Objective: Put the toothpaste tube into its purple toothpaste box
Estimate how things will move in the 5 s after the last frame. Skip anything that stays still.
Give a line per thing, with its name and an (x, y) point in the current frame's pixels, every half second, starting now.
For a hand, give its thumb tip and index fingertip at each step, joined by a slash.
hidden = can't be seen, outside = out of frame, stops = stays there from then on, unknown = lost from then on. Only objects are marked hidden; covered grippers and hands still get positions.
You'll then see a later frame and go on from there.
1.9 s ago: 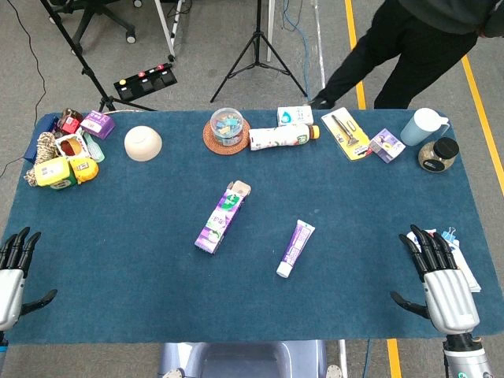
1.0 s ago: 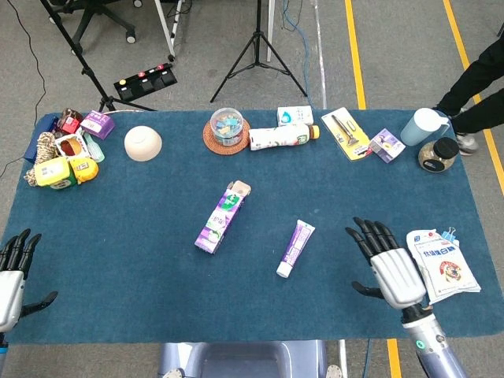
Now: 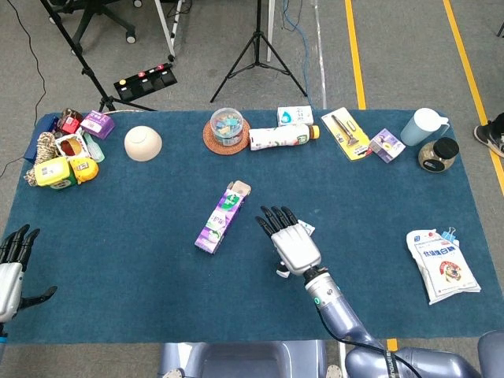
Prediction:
purple toothpaste tube: (295, 249) (295, 249) (296, 250) (296, 250) (296, 250) (297, 250) (289, 248) (287, 242) stops
right robot hand: (278, 268)/(257, 218) (277, 262)/(251, 214) (285, 265)/(264, 217) (305, 258)/(290, 215) (306, 258)/(289, 214) (291, 269)/(275, 231) (277, 264)/(251, 224) (274, 253)/(253, 206) (288, 257)/(271, 217) (297, 259)/(283, 225) (296, 253)/(286, 227)

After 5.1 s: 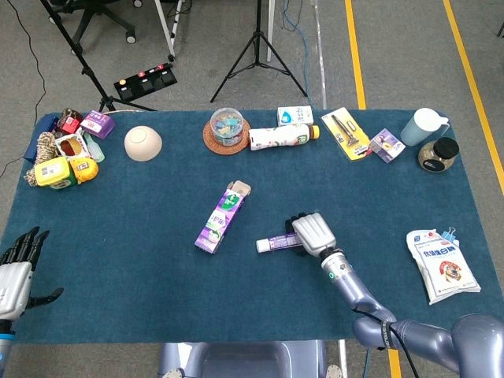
purple toothpaste tube: (287, 241) (293, 235) (316, 228) (333, 226) (343, 223) (349, 220) (344, 220) (350, 219) (354, 217) (350, 221) (342, 229)
long purple toothpaste box: (222, 218) (222, 218) (222, 218) (222, 218) (223, 218) (219, 211) (213, 204) (213, 204) (213, 204) (209, 200) (200, 206)
left robot hand: (63, 289)/(48, 232) (67, 286)/(53, 228) (108, 272)/(103, 214) (168, 259)/(171, 203) (209, 251)/(218, 198) (208, 235)/(214, 185) (191, 221)/(204, 173) (197, 222)/(210, 174) (194, 225)/(200, 191) (189, 221)/(198, 188) (176, 224)/(190, 192)
right robot hand: (296, 251)/(287, 227) (303, 244)/(294, 220) (324, 238)/(318, 215) (340, 236)/(336, 214) (350, 233)/(348, 211) (355, 230)/(353, 208) (350, 230)/(349, 209) (356, 229)/(354, 207) (361, 227)/(360, 206) (356, 230)/(355, 209) (349, 238)/(347, 216)

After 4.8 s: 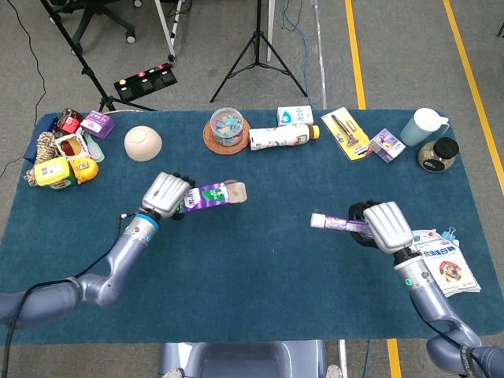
purple toothpaste tube: (344, 225) (338, 234) (336, 246) (333, 257) (322, 260) (314, 259) (313, 257) (310, 258) (299, 258) (285, 256) hidden
long purple toothpaste box: (206, 197) (192, 220) (208, 241) (233, 252) (246, 249) (254, 247) (258, 249) (261, 250) stops
left robot hand: (182, 216)/(194, 183) (167, 235)/(183, 204) (182, 253)/(201, 223) (203, 257)/(227, 230) (215, 254)/(239, 227) (224, 253)/(247, 225) (228, 252)/(253, 226) (231, 253)/(255, 226) (233, 252)/(256, 226) (236, 253)/(259, 227) (239, 257)/(260, 229)
right robot hand: (351, 234)/(350, 213) (347, 243)/(344, 222) (346, 255)/(342, 233) (344, 266)/(339, 244) (334, 270)/(328, 248) (326, 269)/(319, 246) (323, 267)/(316, 245) (321, 267)/(312, 244) (312, 269)/(302, 246) (300, 269)/(290, 246) (287, 269)/(281, 246)

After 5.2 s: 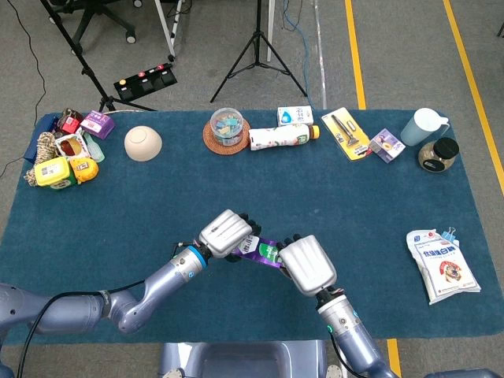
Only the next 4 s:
long purple toothpaste box: (261, 250) (263, 252) (266, 246) (262, 239) (241, 225) (234, 223) stops
left robot hand: (240, 258)/(260, 230) (245, 261)/(262, 231) (248, 258)/(261, 228) (242, 250)/(255, 220) (218, 235)/(233, 207) (215, 232)/(231, 204) (200, 231)/(223, 186) (132, 241)/(135, 188) (68, 263)/(48, 206)
right robot hand: (283, 269)/(278, 246) (281, 269)/(271, 242) (296, 257)/(277, 218) (335, 234)/(319, 187) (366, 229)/(357, 183) (375, 232)/(369, 187) (374, 239)/(370, 190) (378, 252)/(378, 197) (386, 259)/(392, 204)

